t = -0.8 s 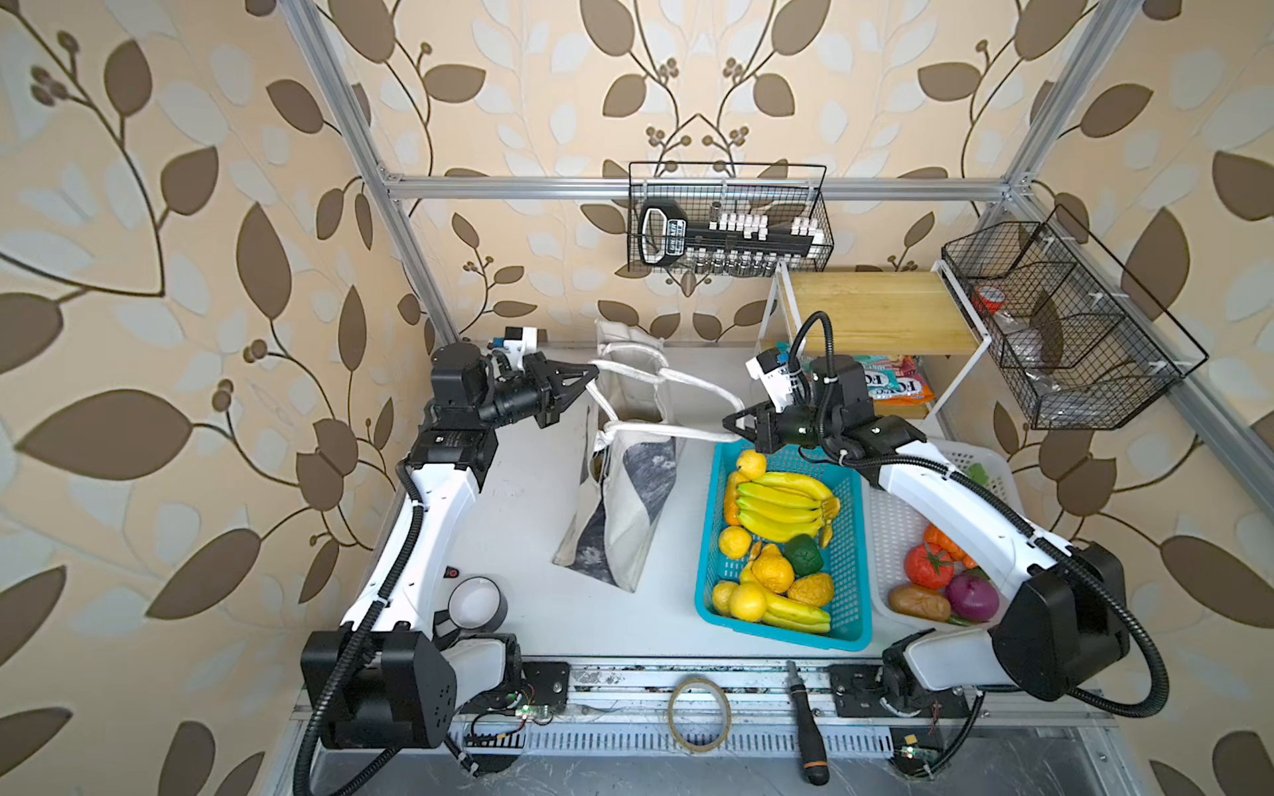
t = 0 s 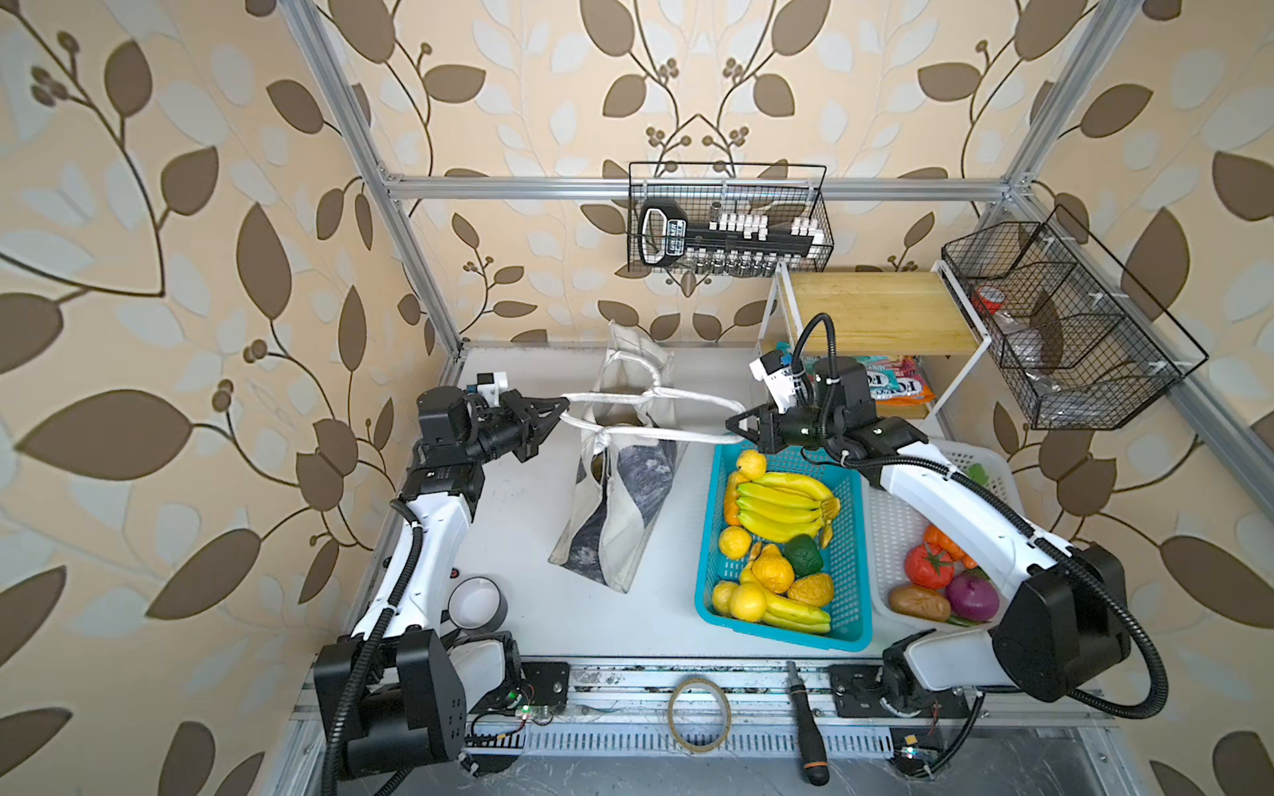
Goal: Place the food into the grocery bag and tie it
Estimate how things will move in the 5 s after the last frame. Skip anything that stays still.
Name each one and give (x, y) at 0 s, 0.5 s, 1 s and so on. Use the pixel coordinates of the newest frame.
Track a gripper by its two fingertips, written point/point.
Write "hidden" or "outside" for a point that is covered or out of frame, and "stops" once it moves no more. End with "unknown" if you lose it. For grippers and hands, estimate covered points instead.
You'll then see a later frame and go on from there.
left gripper: (569, 400)/(567, 406) (555, 400)/(553, 406) (559, 405)/(557, 411) (557, 414)/(555, 418) (553, 414)/(551, 419) (569, 395)/(567, 401) (590, 374)/(589, 380) (577, 395)/(575, 401) (570, 413)/(568, 419) (572, 406)/(572, 412) (573, 393)/(576, 401)
right gripper: (725, 420)/(727, 426) (723, 404)/(725, 410) (713, 411)/(715, 417) (701, 413)/(703, 419) (704, 402)/(706, 408) (706, 374)/(708, 380) (706, 349)/(708, 355) (702, 381)/(705, 389) (696, 409)/(700, 418) (690, 399)/(694, 409) (683, 383)/(687, 393)

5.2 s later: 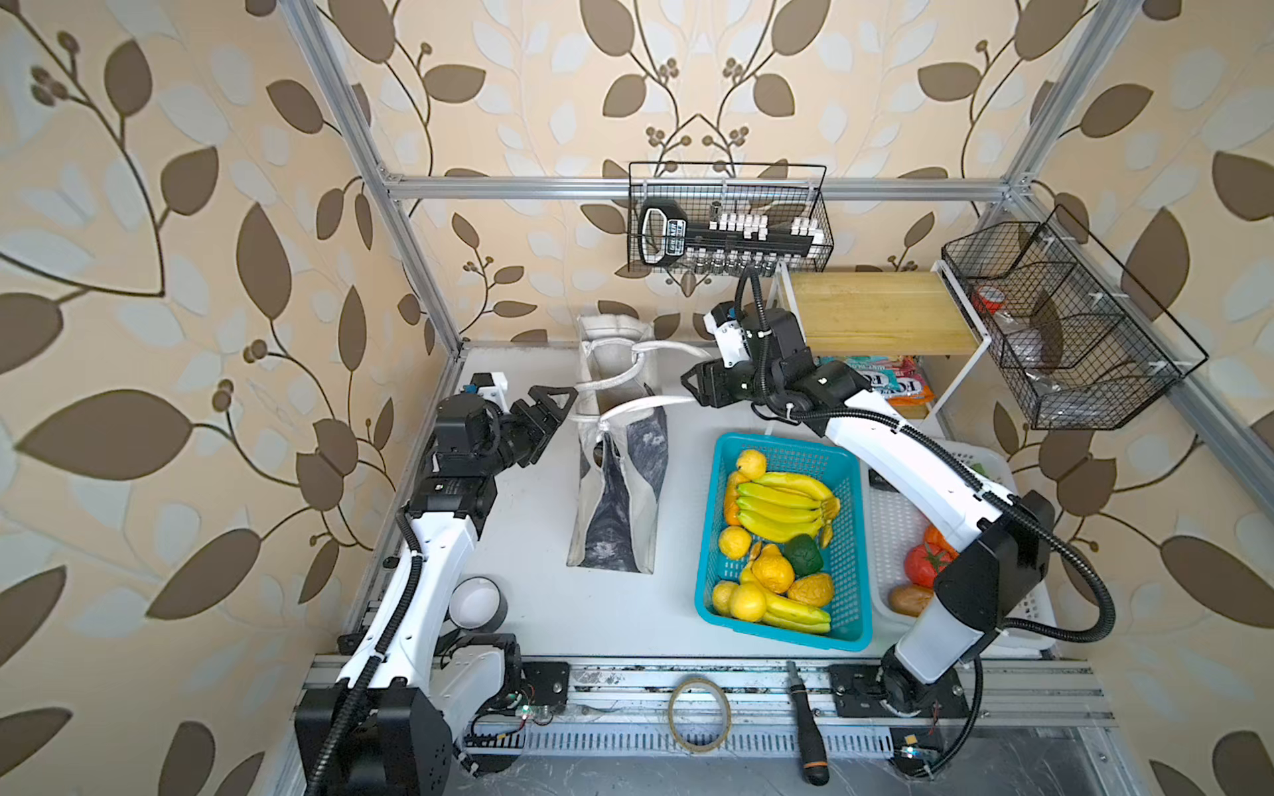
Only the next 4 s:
left gripper: (573, 388)/(577, 396) (557, 378)/(563, 388) (551, 376)/(557, 386) (529, 426)/(538, 436) (523, 448)/(534, 462) (535, 446)/(543, 460) (543, 452)/(551, 467) (551, 459)/(558, 474) (557, 464)/(563, 480)
right gripper: (681, 376)/(685, 386) (673, 358)/(677, 368) (703, 350)/(711, 362) (820, 436)/(828, 452) (866, 454)/(864, 470) (850, 472)/(846, 488) (848, 465)/(843, 482) (846, 457)/(840, 476) (844, 452)/(838, 472)

